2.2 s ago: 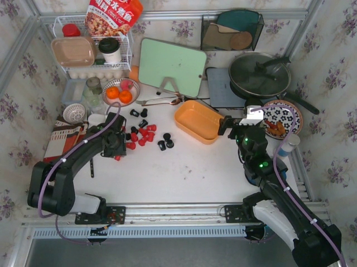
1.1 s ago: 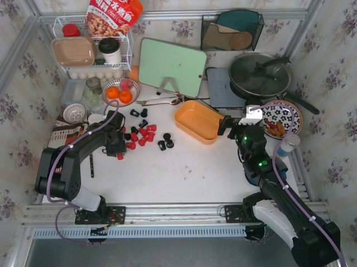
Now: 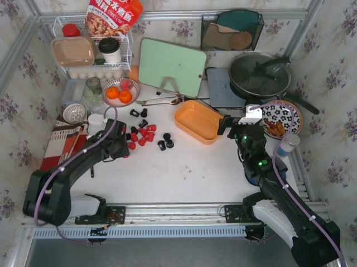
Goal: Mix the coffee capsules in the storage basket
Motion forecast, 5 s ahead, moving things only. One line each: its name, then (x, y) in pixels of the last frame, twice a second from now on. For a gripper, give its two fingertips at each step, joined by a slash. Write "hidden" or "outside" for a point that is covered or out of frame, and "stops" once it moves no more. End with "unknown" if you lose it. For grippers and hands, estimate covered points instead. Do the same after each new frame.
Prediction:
red coffee capsule: (125, 155) hidden (167, 118) (191, 110) hidden (192, 119) (192, 119) (192, 119) hidden (192, 119) (192, 119)
robot's left gripper: (124, 155)/(129, 154) (135, 141)/(140, 141) (165, 121)/(169, 123) (189, 111)/(193, 113) (187, 114)/(192, 117) (182, 116)/(190, 119) (161, 119)/(173, 123) (126, 125)/(145, 127) (106, 132)/(127, 135) stops
robot's right gripper: (221, 119)/(241, 119) (219, 121)/(239, 121) (220, 123)/(239, 123) (219, 126)/(239, 127) (218, 125)/(237, 126) (221, 131)/(239, 134) (220, 136)/(240, 137) (195, 135)/(213, 132) (168, 137)/(182, 132) (165, 140)/(175, 137) (165, 142)/(174, 139)

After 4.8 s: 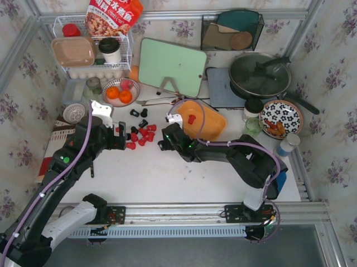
robot's left gripper: (105, 132)/(126, 136) (106, 132)/(127, 136) (106, 132)/(126, 136) (106, 132)/(127, 136) (105, 132)/(126, 136) (106, 133)/(127, 136) (107, 133)/(128, 136) (110, 134)/(130, 137) (117, 135)/(135, 137) (138, 137)/(155, 140) (153, 143)/(167, 145)
robot's right gripper: (165, 141)/(174, 138) (165, 141)/(172, 139) (165, 141)/(170, 139) (167, 140)/(170, 139) (171, 135)/(175, 133) (193, 132)/(198, 132) (212, 130)/(216, 131) (205, 132)/(210, 131) (204, 136)/(208, 135) (199, 135)/(210, 132) (204, 134)/(215, 132)

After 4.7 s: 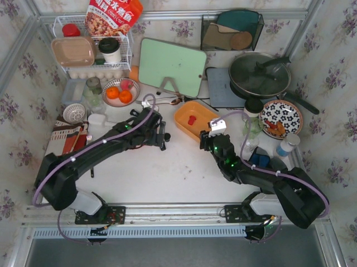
black coffee capsule: (162, 145) (162, 146) (162, 146) hidden hidden hidden (181, 120) stops
robot's left gripper: (145, 139)/(161, 141) (154, 144)/(168, 145) (157, 147)/(164, 147) (157, 143)/(162, 143) (173, 122)/(177, 123) (182, 113)/(188, 115) (177, 114)/(184, 116) (167, 121)/(175, 123) (163, 127)/(173, 129) (162, 133)/(172, 135) (163, 135)/(169, 136)

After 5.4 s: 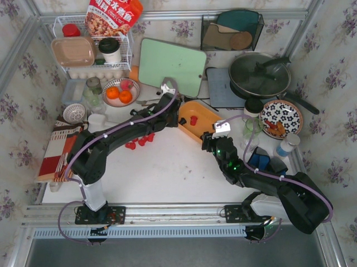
robot's left gripper: (169, 120)/(176, 121) (183, 112)/(190, 113) (181, 115)/(191, 118) (159, 119)/(171, 121) (127, 129)/(142, 131) (104, 144)/(125, 147) (95, 143)/(116, 142) (99, 142)/(118, 140) stops
robot's right gripper: (203, 135)/(214, 133) (203, 134)/(214, 132) (203, 134)/(214, 132) (202, 135)/(213, 132) (198, 136)/(209, 133) (185, 130)/(195, 127) (163, 134)/(173, 132) (148, 136)/(156, 135) (149, 138)/(156, 137) (154, 136)/(158, 135) (176, 128)/(181, 127)

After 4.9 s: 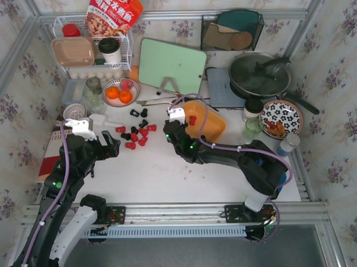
robot's right gripper: (170, 128)/(175, 127) (199, 132)/(204, 133) (196, 132)/(205, 133) (166, 126)/(176, 124) (138, 137)/(151, 133) (137, 142)/(147, 137) (140, 143)/(148, 138) (151, 133)/(160, 129) (191, 130)/(202, 129) (199, 133)/(211, 135) (189, 127)/(202, 127)

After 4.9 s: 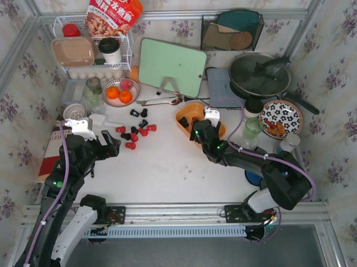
red coffee capsule: (152, 128) (152, 128) (152, 128) hidden hidden hidden hidden hidden hidden (205, 136) (205, 136)
robot's left gripper: (101, 143)/(120, 141) (101, 143)/(120, 141) (101, 143)/(120, 141) (102, 143)/(120, 141) (102, 143)/(120, 141) (102, 143)/(120, 141) (102, 143)/(120, 141) (102, 143)/(120, 141) (105, 144)/(123, 141) (115, 147)/(131, 145) (119, 147)/(134, 146)
robot's right gripper: (194, 130)/(208, 131) (164, 125)/(176, 123) (146, 125)/(157, 120) (145, 130)/(155, 125) (147, 130)/(155, 126) (158, 124)/(167, 120) (193, 127)/(203, 126) (195, 131)/(210, 131) (197, 131)/(213, 129) (197, 139)/(216, 133) (199, 135)/(217, 130)

